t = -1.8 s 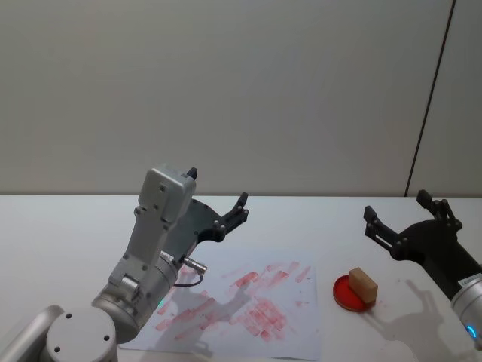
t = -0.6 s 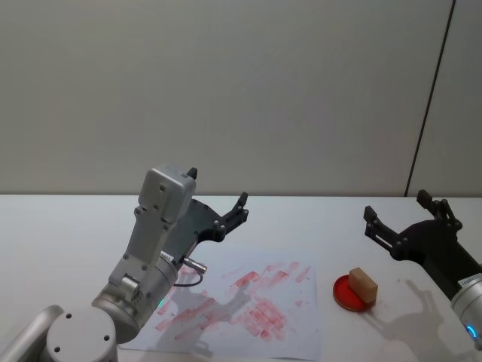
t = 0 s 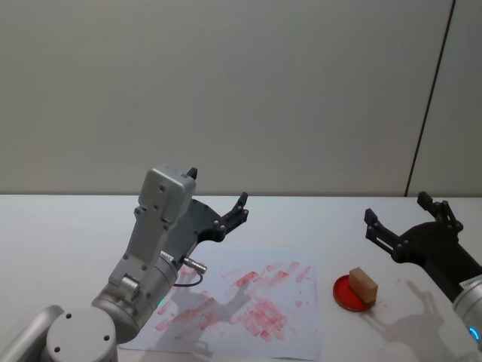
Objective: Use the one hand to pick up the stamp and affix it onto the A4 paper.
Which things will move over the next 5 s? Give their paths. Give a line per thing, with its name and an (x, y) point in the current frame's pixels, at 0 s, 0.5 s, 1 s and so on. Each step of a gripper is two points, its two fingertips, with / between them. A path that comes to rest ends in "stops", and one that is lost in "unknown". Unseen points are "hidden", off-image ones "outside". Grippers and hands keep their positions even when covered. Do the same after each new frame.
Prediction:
wooden block stamp: (363, 285) (363, 285) (363, 285) (363, 285) (363, 285) (363, 285) (364, 284) (361, 282) (354, 279) (344, 266) (317, 253)
round red ink pad: (354, 293) (354, 293) (354, 293) (354, 293) (354, 293) (354, 293) (355, 292) (354, 288) (350, 283) stops
robot's right gripper: (370, 213)/(419, 196) (377, 235)/(424, 214) (372, 269)/(414, 245) (357, 279)/(398, 255) (350, 288)/(390, 264) (342, 294)/(381, 270) (340, 297)/(376, 275) (347, 292)/(366, 281) (353, 290)/(362, 285) (346, 279)/(355, 274) (313, 254)/(322, 248)

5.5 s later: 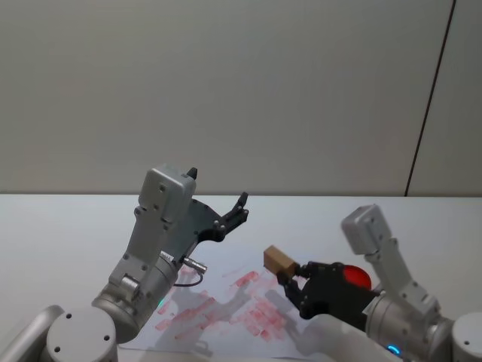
wooden block stamp: (280, 262) (280, 274) (280, 286) (280, 295) (281, 295) (283, 262) (304, 236) (336, 233) (358, 250) (363, 261) (358, 264)
robot's right gripper: (280, 277)/(288, 269) (278, 299)/(286, 291) (278, 304)/(285, 297) (280, 310)/(288, 303) (282, 311)/(290, 304) (278, 275)/(286, 268) (300, 234)/(309, 228) (337, 247)/(346, 242) (360, 263)/(369, 257) (365, 275)/(373, 269) (352, 273)/(361, 267)

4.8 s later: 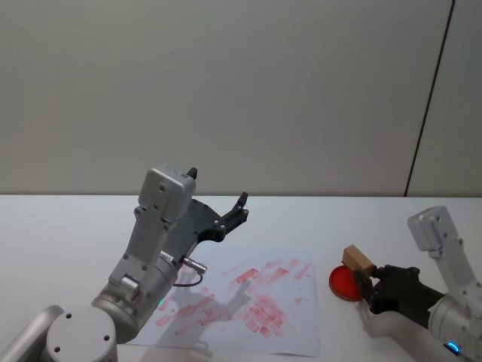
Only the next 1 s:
wooden block stamp: (359, 262) (356, 267) (354, 272)
robot's right gripper: (357, 273)/(366, 268) (344, 274)/(362, 263) (333, 280)/(368, 257)

